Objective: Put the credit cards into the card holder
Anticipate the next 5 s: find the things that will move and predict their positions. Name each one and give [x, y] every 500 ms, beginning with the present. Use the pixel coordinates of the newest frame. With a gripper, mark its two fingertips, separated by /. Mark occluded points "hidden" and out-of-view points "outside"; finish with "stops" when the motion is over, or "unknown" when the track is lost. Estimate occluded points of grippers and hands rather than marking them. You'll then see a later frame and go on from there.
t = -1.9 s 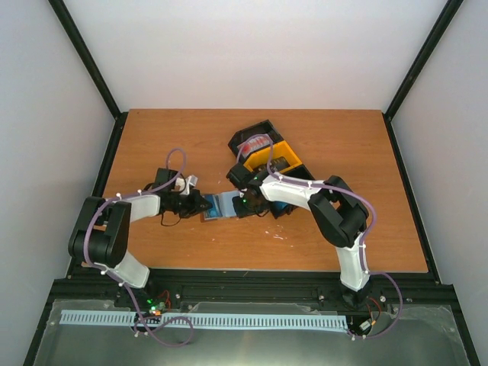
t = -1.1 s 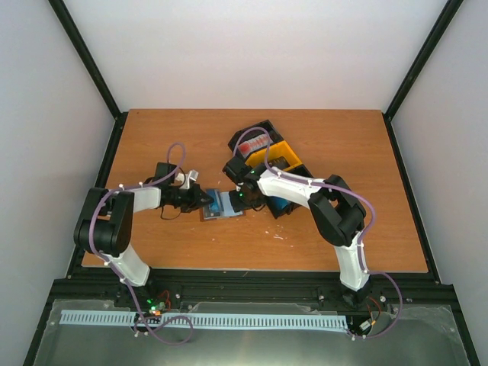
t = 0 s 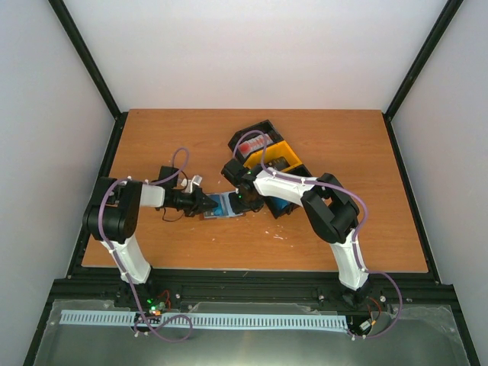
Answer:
brown card holder with clear sleeves: [222, 205] [222, 205] [221, 206] [216, 209] [210, 211] stops
robot's left gripper: [216, 205]/[216, 205] [220, 205]/[220, 205] [222, 206]/[226, 203] [213, 209]/[227, 200] [208, 211]/[224, 201] [205, 211]/[222, 201] [201, 212]/[213, 204] [203, 215]/[213, 208] [208, 213]/[215, 208] [215, 210]/[222, 205] [211, 210]/[214, 208]
robot's right gripper: [236, 211]/[246, 209] [236, 211]/[246, 209] [236, 211]/[246, 209] [235, 211]/[244, 209] [230, 211]/[239, 210] [228, 215]/[237, 214] [228, 216]/[237, 215] [228, 214]/[237, 213] [229, 213]/[238, 213] [230, 213]/[239, 212] [229, 209]/[234, 209]

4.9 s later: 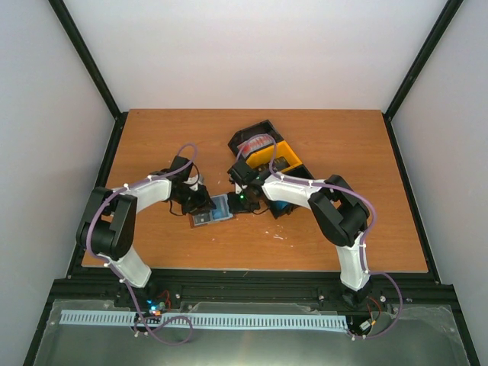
brown card holder with clear sleeves: [211, 210] [212, 210] [212, 210] [212, 210] [212, 210] [212, 210] [211, 210] [203, 209] stops
blue credit card: [217, 208] [219, 207] [219, 207] [219, 207] [219, 207] [219, 207] [218, 207] [212, 205] [207, 203] hidden hidden
robot's left gripper: [210, 210]/[215, 207] [212, 212]/[213, 211] [212, 212]/[213, 211] [212, 212]/[213, 211] [212, 212]/[213, 211] [213, 212]/[214, 211] [213, 212]/[214, 211] [202, 207]/[206, 205] [197, 205]/[201, 203] [185, 200]/[191, 197] [178, 198]/[184, 195]
robot's right gripper: [230, 211]/[236, 210] [225, 208]/[230, 208] [223, 210]/[229, 209] [225, 209]/[231, 209] [222, 212]/[228, 211] [224, 210]/[231, 210] [220, 211]/[226, 211] [210, 211]/[217, 211] [204, 208]/[211, 208] [196, 204]/[203, 204] [187, 206]/[194, 206]

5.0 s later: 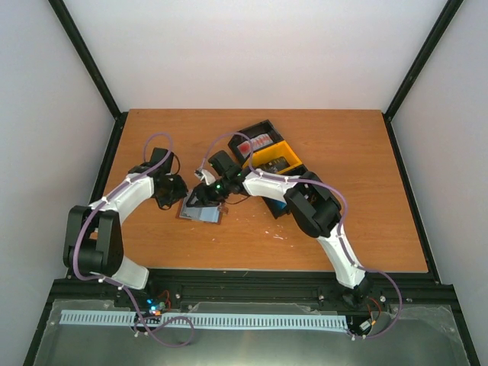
brown card holder with clear sleeves: [201, 208] [201, 208] [201, 208] [203, 209] [210, 209] stops
red and white credit card: [254, 146] [254, 146] hidden [254, 146] [257, 157] [262, 163] stops
black and yellow card bins: [271, 169] [271, 169] [271, 169] [271, 169] [283, 178] [294, 184] stops
robot's left gripper: [178, 198]/[184, 195] [173, 202]/[187, 193] [177, 206]/[195, 195] [180, 205]/[198, 193] [187, 209]/[203, 197] [185, 207]/[202, 195] [206, 188]/[222, 177] [229, 188]/[240, 176] [237, 183]/[246, 173] [245, 178]/[251, 172] [246, 179]/[250, 175]
robot's right gripper: [187, 206]/[195, 206] [187, 205]/[196, 205] [223, 156]/[235, 155] [250, 168]/[263, 168] [268, 181]/[283, 181] [284, 188]/[299, 187] [255, 158]/[268, 155] [256, 166]/[266, 162] [258, 173]/[268, 168] [257, 173]/[265, 170] [257, 170]/[263, 168]

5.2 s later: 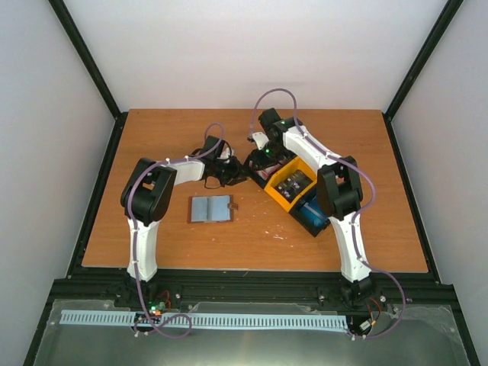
red and white credit card: [264, 165] [263, 165] [262, 165] [262, 164] [262, 163] [263, 157] [262, 150] [253, 151] [237, 156] [224, 160] [224, 159]
robot's left gripper: [247, 179]/[251, 175] [247, 178]/[251, 175] [247, 178]/[251, 175] [247, 178]/[251, 175] [247, 178]/[251, 175] [245, 180]/[252, 175] [243, 178]/[252, 171] [222, 167]/[236, 157] [209, 164]/[222, 153] [220, 164]/[221, 161] [222, 161]/[222, 161]
robot's right gripper: [254, 170]/[260, 168] [256, 175]/[262, 173] [256, 172]/[260, 170] [259, 171]/[259, 170] [261, 168]/[261, 167] [263, 162]/[263, 162] [269, 148]/[269, 148] [263, 150]/[263, 150] [241, 155]/[241, 155] [233, 159]/[233, 159] [232, 156]/[233, 159]

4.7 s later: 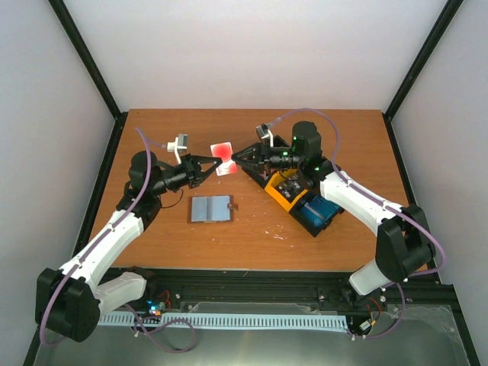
red and white credit card: [223, 159] [225, 160] [227, 163] [227, 166] [234, 172] [225, 204] [218, 207] [216, 205] stops
robot's left gripper: [221, 161]/[221, 161] [222, 161]/[222, 161] [224, 165]/[224, 164] [223, 169]/[223, 169] [210, 186]/[220, 170] [184, 214]/[198, 204] [187, 215]/[196, 209] [190, 216]/[197, 211] stops
robot's right gripper: [232, 158]/[233, 159] [231, 158]/[232, 161] [228, 164]/[229, 165] [229, 169]/[230, 170] [235, 173]/[235, 173] [225, 205]/[225, 205] [216, 208]/[216, 208] [214, 207]/[214, 207] [216, 205]/[216, 205] [215, 203]/[216, 203] [212, 205]/[212, 205]

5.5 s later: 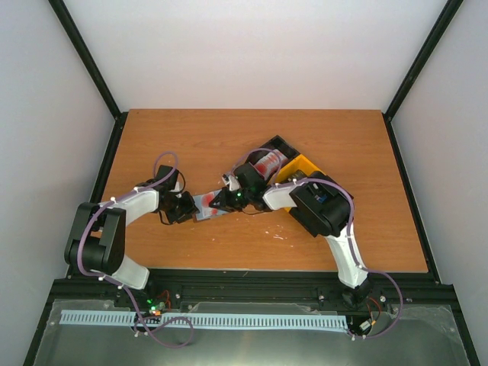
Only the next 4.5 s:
brown card holder with clear sleeves: [213, 204] [213, 204] [219, 201] [229, 199] [229, 199] [229, 199] [227, 200] stops
red and white credit card: [211, 204] [209, 204] [216, 203] [225, 201] [224, 201] [222, 201] [218, 201] stops
robot's left gripper: [193, 216]/[199, 212] [193, 216]/[199, 211] [193, 215]/[200, 210] [194, 214]/[203, 207] [198, 212]/[207, 205] [202, 209]/[209, 203] [203, 208]/[210, 202] [203, 208]/[210, 202] [192, 202]/[205, 193] [198, 193]/[212, 182]
robot's right gripper: [209, 206]/[210, 206] [204, 204]/[210, 206] [209, 202]/[221, 203] [217, 200]/[233, 199] [221, 199]/[234, 197] [220, 202]/[232, 200] [212, 204]/[223, 202] [210, 200]/[221, 198] [240, 169]/[254, 166] [262, 164]/[275, 160]

